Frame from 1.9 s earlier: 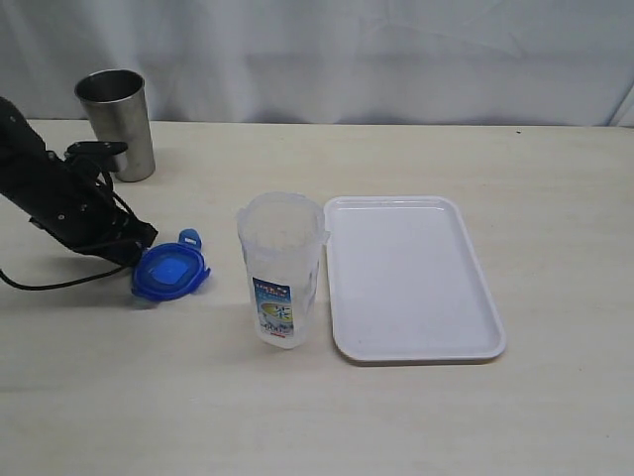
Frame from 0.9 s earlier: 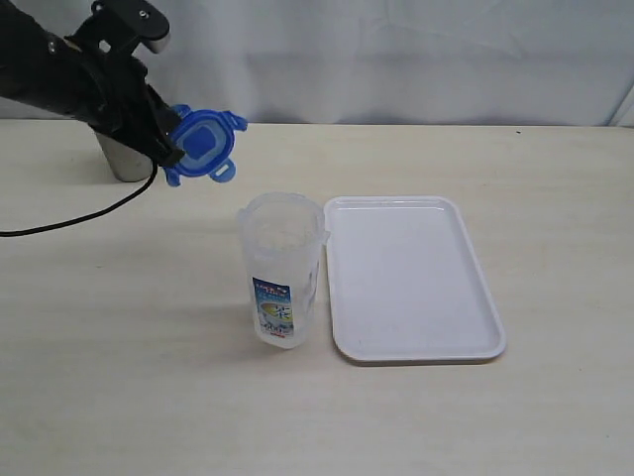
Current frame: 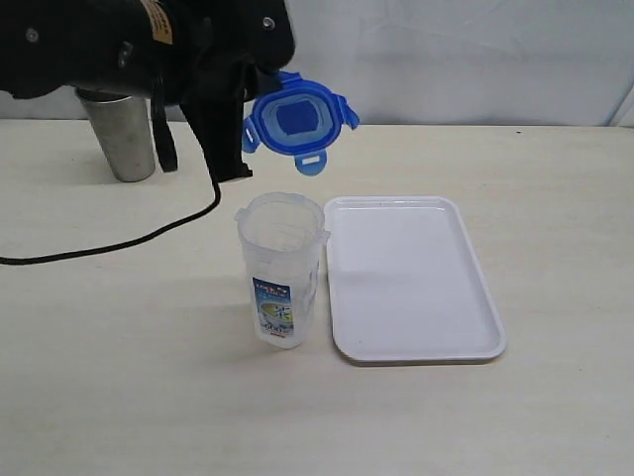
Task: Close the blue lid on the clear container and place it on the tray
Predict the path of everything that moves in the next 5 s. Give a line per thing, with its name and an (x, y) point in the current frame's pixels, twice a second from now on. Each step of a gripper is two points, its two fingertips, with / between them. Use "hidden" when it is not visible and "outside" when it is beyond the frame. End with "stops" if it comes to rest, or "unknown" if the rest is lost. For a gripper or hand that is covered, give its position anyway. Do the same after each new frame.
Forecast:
blue lid: (297, 118) (280, 141) (284, 143) (288, 146) (289, 149) (292, 151) (291, 152) (289, 157) (288, 162) (287, 168) (285, 176)
robot's left gripper: (279, 82)/(279, 85) (250, 107)/(251, 111) (252, 112)/(253, 115) (248, 127)/(249, 130) (263, 122)/(264, 125) (270, 123)/(270, 126) (280, 126)/(280, 129) (275, 129)/(276, 132) (269, 144)/(270, 147) (267, 152)/(267, 156) (268, 174)/(269, 177)

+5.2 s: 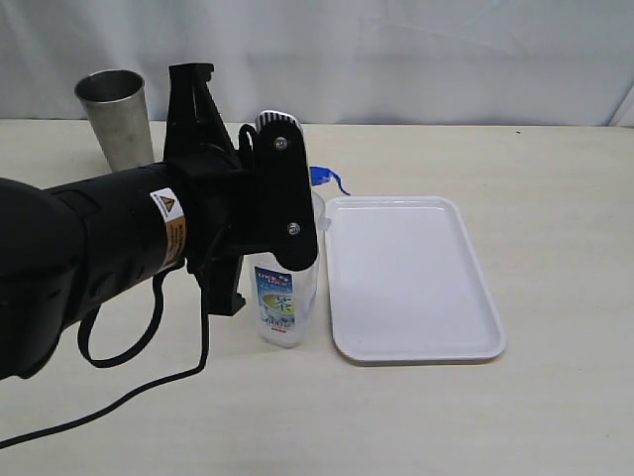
blue lid: (284, 178) (286, 184) (287, 189) (287, 192) (288, 198) (289, 199) (290, 197) (291, 195) (291, 190) (287, 186) (280, 182)
robot's left gripper: (268, 176)/(268, 179) (271, 190)/(271, 194) (270, 200)/(270, 203) (267, 216)/(267, 219) (266, 228)/(267, 232) (268, 234)/(268, 237) (265, 227)/(264, 230) (268, 221)/(268, 224) (272, 195)/(271, 198) (263, 189)/(263, 192) (264, 174)/(264, 177)

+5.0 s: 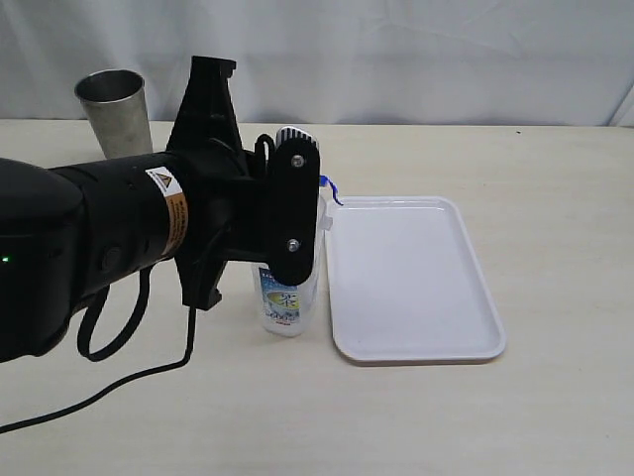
blue lid: (280, 182) (281, 183) (282, 184) (283, 186) (283, 195) (284, 202) (284, 206) (283, 209) stops
robot's left gripper: (264, 174)/(264, 177) (272, 170)/(272, 173) (266, 179)/(266, 183) (265, 190)/(265, 193) (266, 207)/(265, 210) (267, 224)/(267, 227) (265, 233)/(264, 236) (265, 241)/(264, 244) (266, 244)/(266, 248) (265, 245)/(264, 248) (267, 221)/(262, 280)

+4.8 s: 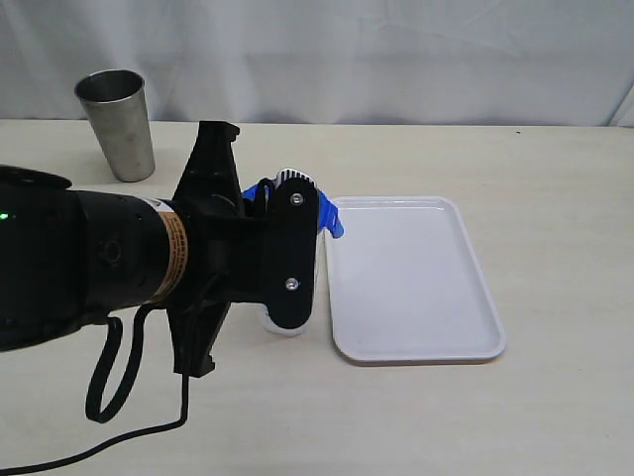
robot's left gripper: (266, 233)/(263, 261) (259, 196)/(262, 269) (225, 86)/(225, 86) (168, 128)/(168, 128) (187, 157)/(187, 157) (191, 177)/(191, 177) (192, 181)/(192, 181) (199, 222)/(199, 222) (219, 237)/(219, 237) (231, 227)/(231, 227) (231, 227)/(231, 227)
robot's right gripper: outside outside outside outside outside outside outside (603, 129)/(607, 129) (439, 142)/(442, 141) (393, 158)/(396, 157) (374, 156)/(377, 154)

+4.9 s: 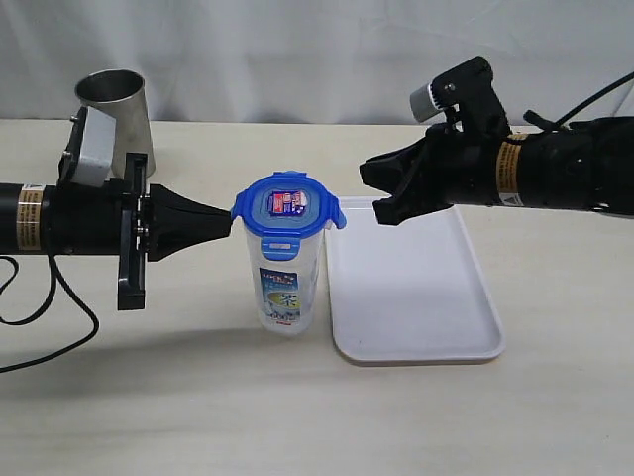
robot's left gripper: (231, 227)/(231, 227) (229, 224)/(229, 224) (228, 216)/(228, 216) (227, 215)/(227, 215) (227, 210)/(227, 210) (211, 228)/(211, 228) (232, 230)/(232, 230) (230, 221)/(230, 221) (190, 226)/(190, 226) (220, 273)/(222, 289) (251, 244)/(269, 306)
robot's right gripper: (374, 160)/(377, 158) (362, 166)/(365, 165) (345, 159)/(347, 157) (285, 175)/(288, 172) stops

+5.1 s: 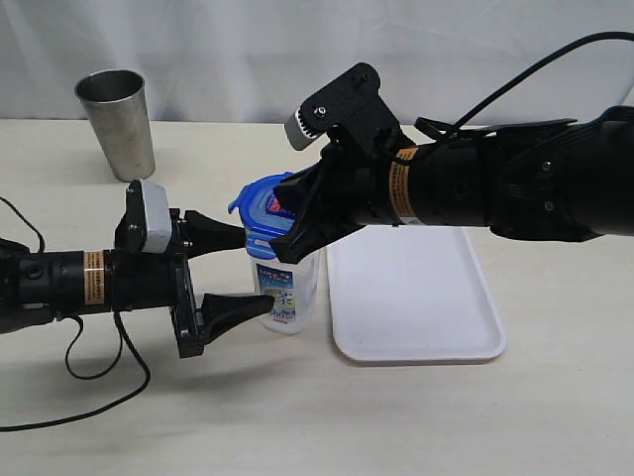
blue lid: (284, 207) (284, 207) (285, 207) (285, 207) (285, 207) (286, 207) (287, 204) (284, 207) (269, 223) (263, 230) (263, 231)
clear plastic container: (284, 259) (284, 259) (285, 259) (285, 259) (285, 259) (286, 258) (286, 256) (283, 258) (268, 274) (263, 281) (263, 282)
robot's left gripper: (253, 239)/(272, 301) (261, 249)/(280, 330) (264, 229)/(296, 299) (294, 236)/(323, 306) (299, 231)/(328, 302) (297, 235)/(326, 306) (299, 240)/(321, 291) (297, 243)/(319, 294) (291, 266)/(290, 323) (292, 271)/(288, 329) (292, 271)/(287, 330)
robot's right gripper: (287, 177)/(290, 174) (287, 177)/(290, 174) (288, 176)/(291, 174) (287, 175)/(290, 173) (287, 175)/(290, 173) (287, 175)/(291, 173) (288, 175)/(291, 173) (292, 170)/(296, 168) (344, 99)/(381, 90) (383, 126)/(416, 116) (299, 176)/(334, 162)

